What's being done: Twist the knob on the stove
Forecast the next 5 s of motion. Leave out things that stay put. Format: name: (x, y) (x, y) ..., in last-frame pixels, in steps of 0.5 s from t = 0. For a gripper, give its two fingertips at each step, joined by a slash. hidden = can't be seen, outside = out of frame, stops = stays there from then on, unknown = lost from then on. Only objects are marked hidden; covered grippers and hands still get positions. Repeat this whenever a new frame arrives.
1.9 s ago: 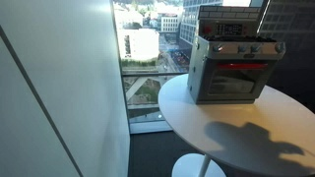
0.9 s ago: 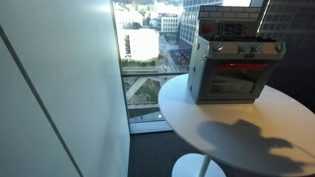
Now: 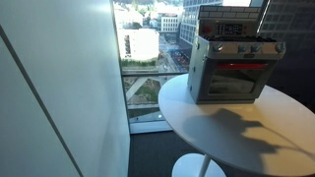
gripper: outside outside/(302, 47) outside/(295, 44) outside/(294, 44) (307, 46)/(286, 44) (299, 49)/(279, 45) (295, 48)/(276, 44) (292, 47)/(274, 44) (289, 47)/(272, 44) stops

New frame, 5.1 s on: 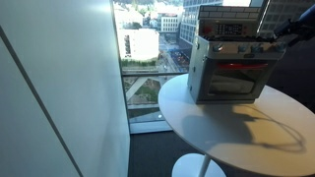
gripper: (287, 46)/(270, 43) (285, 47)/(270, 44) (283, 47)/(279, 46) (282, 47)/(280, 46) (282, 47)/(280, 46) (282, 47)/(280, 46) (282, 47)/(280, 45) (286, 45)/(281, 39) (294, 46)/(282, 31) (299, 47)/(283, 34) (310, 50)/(289, 39)

